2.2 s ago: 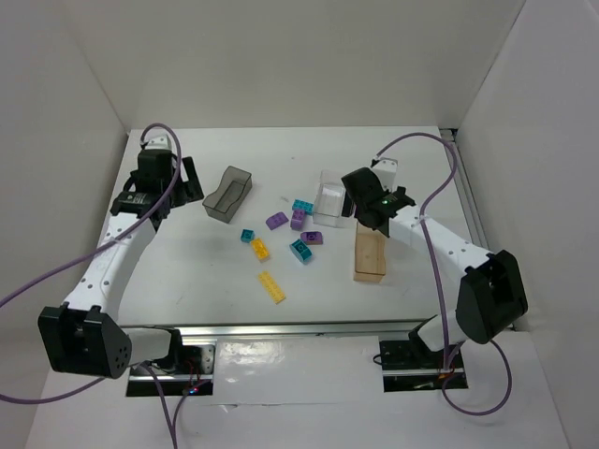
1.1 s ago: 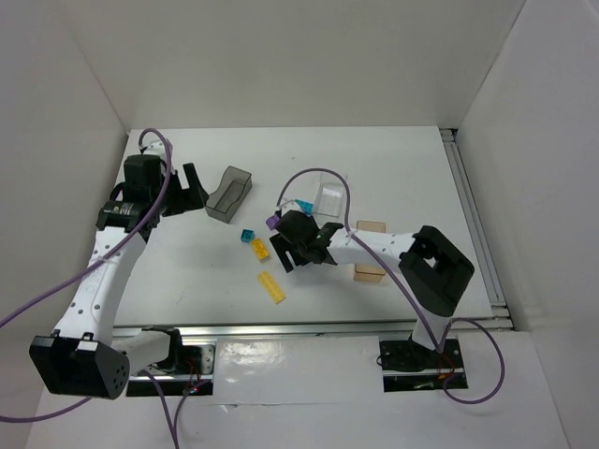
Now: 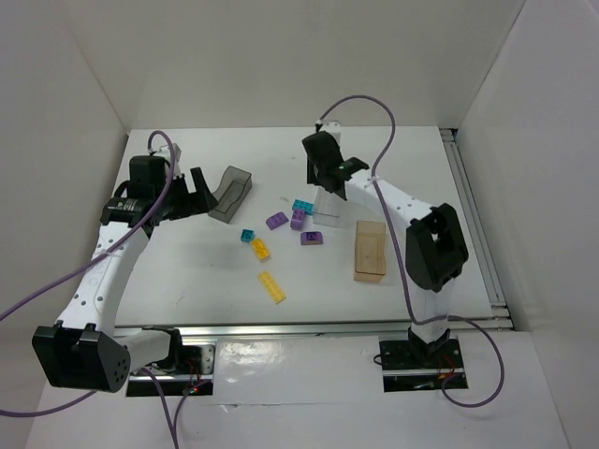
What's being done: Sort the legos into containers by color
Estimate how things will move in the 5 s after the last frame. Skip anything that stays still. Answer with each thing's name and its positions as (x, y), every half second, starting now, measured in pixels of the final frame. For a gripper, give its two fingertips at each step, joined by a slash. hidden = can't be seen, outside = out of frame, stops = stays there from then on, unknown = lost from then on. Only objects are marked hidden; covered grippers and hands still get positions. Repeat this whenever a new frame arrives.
long teal brick: (302, 207) (302, 207) (302, 207) (303, 207) (304, 208) (305, 208) (306, 199) (333, 193) (343, 204) hidden hidden
robot's left gripper: (183, 209)/(212, 202) (182, 211)/(212, 205) (180, 214)/(210, 206) (182, 216)/(211, 208) (182, 218)/(212, 210) (183, 219)/(213, 211) (191, 221)/(220, 214) (216, 233)/(245, 232) (222, 234)/(249, 233) (234, 236)/(256, 235) (236, 232)/(255, 229)
robot's right gripper: (314, 175)/(326, 175) (320, 186)/(346, 188) (298, 197)/(301, 197) (300, 199)/(321, 200) (294, 206)/(322, 204) (295, 210)/(317, 208) (293, 199)/(316, 196) (328, 184)/(356, 188) (296, 195)/(325, 194) (301, 203)/(330, 202) (306, 207)/(335, 206)

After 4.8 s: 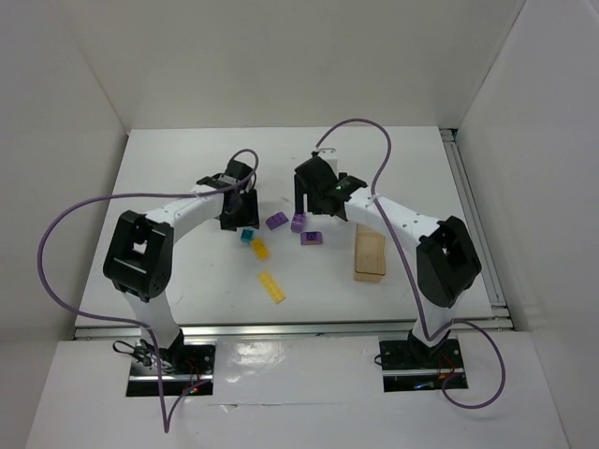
small teal brick: (247, 236) (249, 236) (259, 220) (327, 185) (337, 199) (337, 200) hidden hidden hidden (337, 200) (337, 200)
tall purple brick: (298, 221) (298, 221) (298, 221) (298, 221) (298, 221) (298, 221) (298, 221) (305, 216) (338, 214) (371, 246) (366, 253)
short yellow brick: (259, 249) (259, 249) (259, 249) (259, 249) (259, 249) (259, 249) (259, 249) (259, 249) (260, 246) (264, 239) (235, 181)
robot's left gripper: (236, 230)/(255, 227) (242, 234)/(252, 233) (254, 218)/(262, 217) (325, 176)/(332, 175) (326, 192)/(351, 190) (252, 179)/(283, 174) (215, 241)/(244, 233) (233, 255)/(259, 247) (252, 251)/(267, 246) (260, 240)/(265, 238) (226, 177)/(231, 175)
robot's right gripper: (305, 206)/(334, 205) (307, 209)/(336, 208) (335, 198)/(366, 202) (379, 203)/(411, 215) (379, 210)/(411, 221) (304, 240)/(334, 238) (281, 218)/(307, 217) (293, 212)/(303, 212) (350, 200)/(362, 203) (368, 237)/(380, 240) (355, 231)/(384, 236)

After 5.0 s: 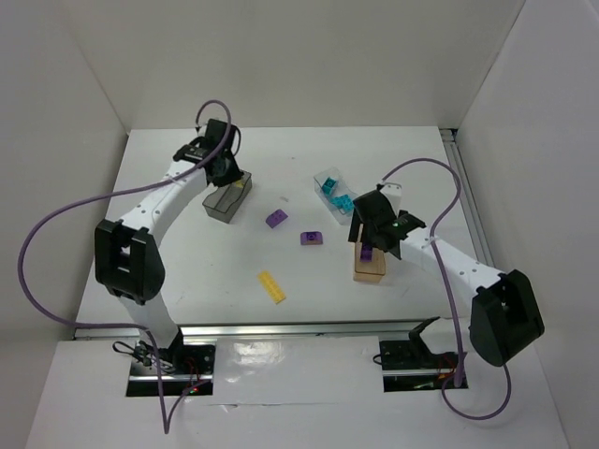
rounded purple brick: (312, 239) (312, 239) (312, 239) (312, 239) (314, 235) hidden hidden (366, 237) stops
short yellow brick: (236, 181) (232, 189) stops
long yellow plate: (271, 287) (271, 287) (271, 287) (271, 287) (271, 287) (271, 287) (271, 287) (271, 287) (273, 284) (239, 216) (229, 187)
robot's left gripper: (231, 181)/(236, 179) (216, 189)/(237, 182) (216, 202)/(241, 195) (227, 247)/(251, 238) (224, 245)/(248, 237) (251, 268)/(276, 264) (259, 281)/(285, 274) (258, 287)/(283, 280) (267, 279)/(270, 279) (232, 204)/(236, 203) (212, 195)/(231, 186)
robot's right gripper: (358, 234)/(387, 240) (323, 223)/(354, 224) (306, 242)/(335, 239) (295, 241)/(324, 238) (300, 238)/(320, 236) (335, 212)/(358, 215) (368, 222)/(391, 228) (362, 226)/(391, 233) (362, 222)/(392, 229) (347, 210)/(378, 215) (298, 213)/(328, 211)

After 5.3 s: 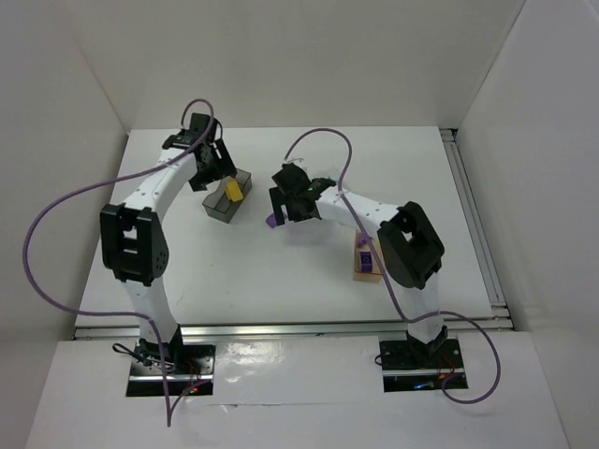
rectangular purple brick: (276, 218) (276, 218) (273, 222) (276, 223) (314, 224) (325, 219) hidden hidden hidden hidden (373, 246)
robot's left gripper: (206, 188)/(230, 177) (179, 181)/(202, 168) (183, 191)/(205, 178) (181, 191)/(203, 177) (180, 197)/(203, 184) (184, 198)/(206, 186) (188, 200)/(211, 188) (185, 200)/(209, 189) stops
robot's right gripper: (284, 219)/(313, 212) (271, 224)/(298, 215) (264, 221)/(285, 212) (268, 222)/(287, 214) (341, 213)/(354, 213) (358, 221)/(373, 223) (314, 227)/(343, 227) (306, 221)/(330, 223) (315, 223)/(326, 224) (364, 228)/(375, 231) (377, 201)/(408, 214)

